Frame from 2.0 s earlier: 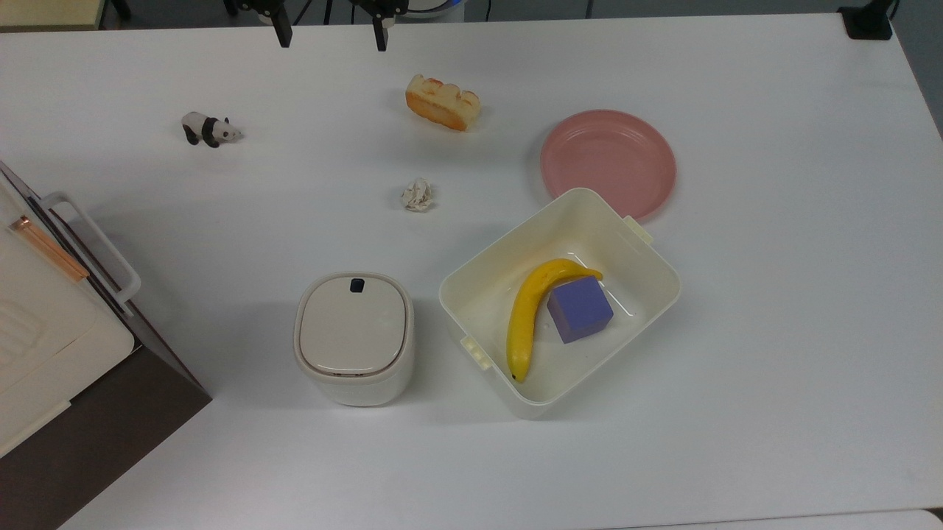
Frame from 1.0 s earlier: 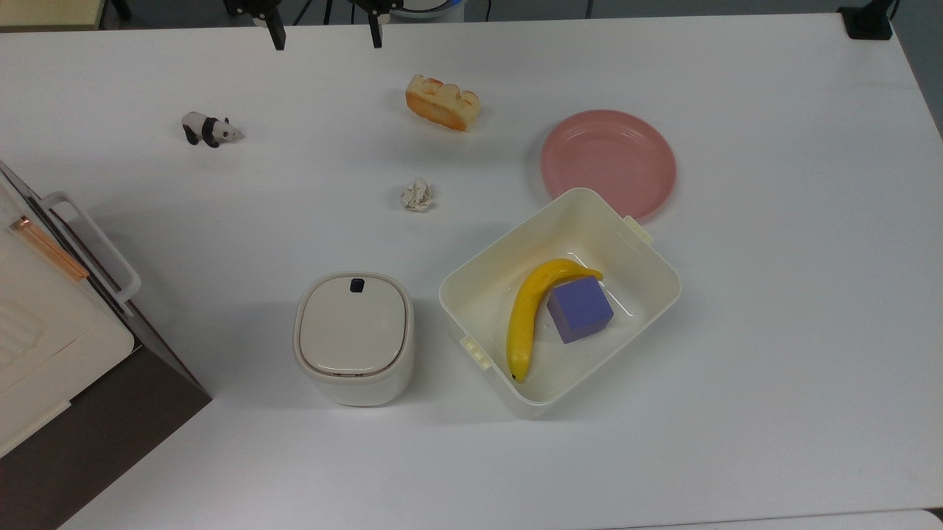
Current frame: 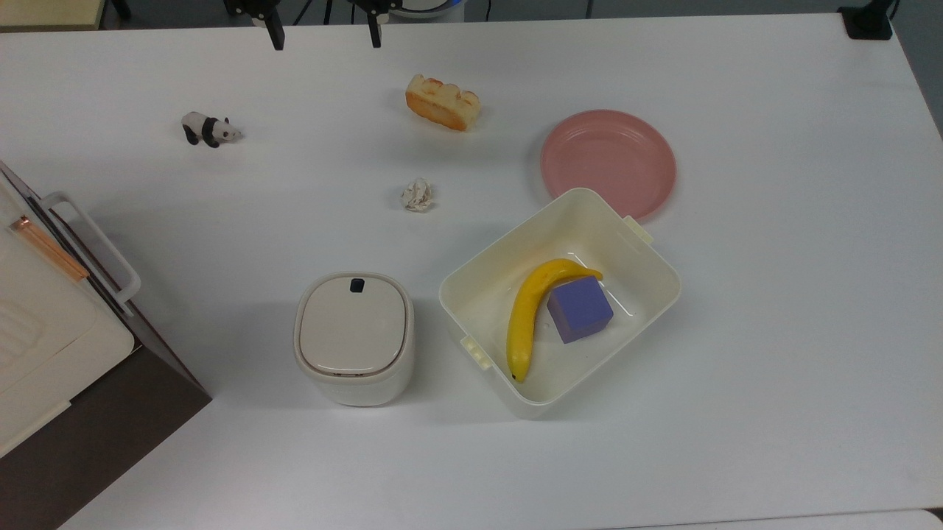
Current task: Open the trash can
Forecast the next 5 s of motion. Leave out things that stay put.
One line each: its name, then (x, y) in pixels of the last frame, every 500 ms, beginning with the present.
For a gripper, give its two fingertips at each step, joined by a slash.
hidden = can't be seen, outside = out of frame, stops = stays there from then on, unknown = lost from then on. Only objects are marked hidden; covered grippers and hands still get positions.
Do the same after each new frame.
gripper: (286, 44)/(374, 43) (282, 43)/(370, 39) (281, 44)/(367, 39) (327, 58)/(345, 57) (367, 133)/(367, 133) (367, 245)/(368, 246) (352, 269)/(353, 269) (356, 275)/(356, 275) (347, 276)/(348, 276) stops

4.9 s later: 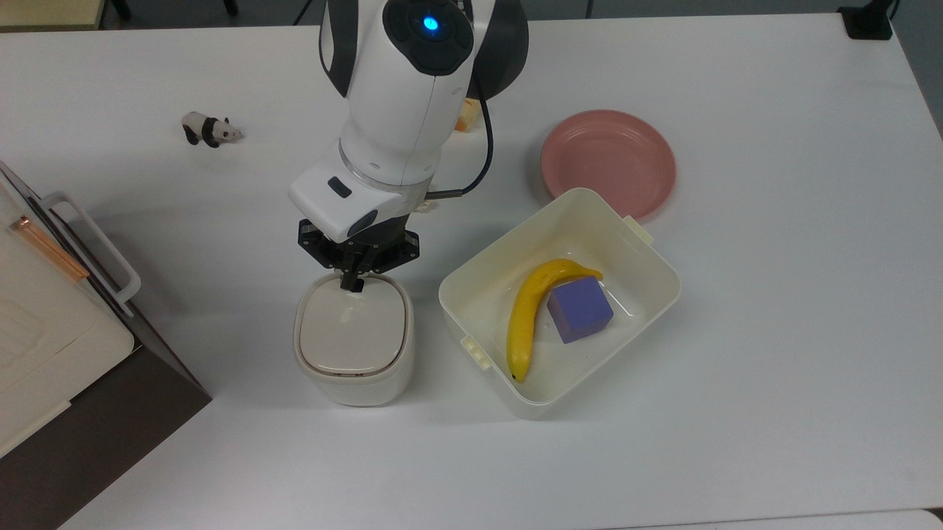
gripper: (345, 282)/(346, 282) (342, 282)/(343, 282) (335, 231)/(336, 231) (345, 118)/(346, 118) (359, 54)/(360, 54) (343, 45)/(344, 45) (332, 58)/(333, 58) (309, 57)/(356, 56) (309, 74)/(396, 69) (308, 67)/(394, 62) (305, 50)/(391, 54)

